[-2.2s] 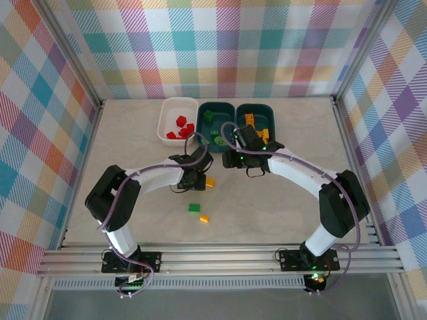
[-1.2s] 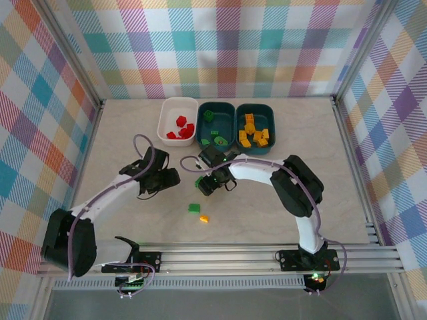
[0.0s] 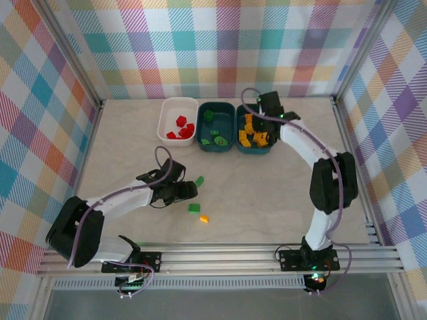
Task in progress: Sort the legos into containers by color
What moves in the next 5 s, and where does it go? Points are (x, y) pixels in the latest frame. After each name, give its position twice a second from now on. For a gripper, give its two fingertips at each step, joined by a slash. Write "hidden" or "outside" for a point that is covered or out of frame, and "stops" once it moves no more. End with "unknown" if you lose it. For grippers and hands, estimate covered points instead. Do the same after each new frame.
small orange lego brick: (204, 219) hidden hidden hidden hidden hidden hidden (258, 128) stops
robot's left gripper: (177, 197)/(193, 192) (178, 195)/(195, 189) (150, 197)/(166, 183) (149, 203)/(164, 187) (152, 203)/(167, 189) (173, 179)/(192, 175) (181, 175)/(198, 176) (198, 179)/(209, 183) (208, 169)/(211, 170) (213, 120)/(216, 119) (214, 122)/(220, 120)
robot's right gripper: (256, 124)/(262, 123) (252, 122)/(266, 122) (205, 200)/(216, 188) (202, 220)/(210, 208) (207, 210)/(210, 206) (246, 137)/(251, 136) (253, 132)/(267, 133) (256, 147)/(271, 149) (256, 163)/(271, 165) (261, 162)/(275, 166) (261, 161)/(276, 166)

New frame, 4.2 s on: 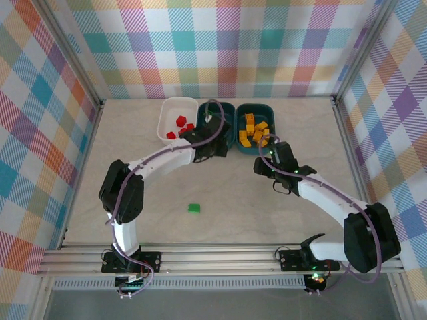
square green lego brick: (194, 208) (194, 208) (194, 208) hidden hidden hidden hidden hidden hidden hidden (217, 139)
robot's left gripper: (215, 145)/(218, 146) (214, 119)/(217, 118) (212, 123)/(224, 120) (197, 160)/(217, 159) (186, 203)/(203, 203) (190, 210)/(199, 211) (195, 201)/(204, 201) (206, 151)/(214, 151) (208, 127)/(223, 123) (208, 129)/(230, 129) (151, 167)/(174, 160)
robot's right gripper: (258, 164)/(273, 167) (261, 161)/(276, 165) (261, 162)/(276, 166) (261, 162)/(276, 166) (261, 162)/(276, 167) (260, 163)/(276, 168) (259, 164)/(275, 169) (259, 164)/(275, 169) (260, 160)/(276, 166) (260, 160)/(276, 166) (241, 165)/(265, 162)

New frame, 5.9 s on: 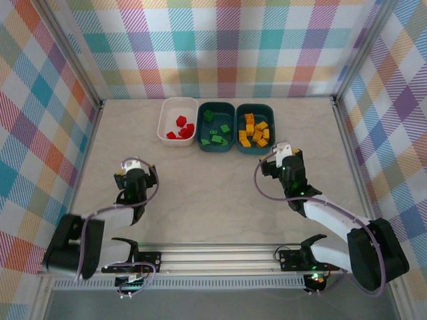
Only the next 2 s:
robot's left gripper: (124, 171)/(148, 166) (131, 162)/(154, 159) stops
robot's right gripper: (265, 157)/(290, 151) (271, 158)/(295, 153) (285, 151)/(308, 152) stops

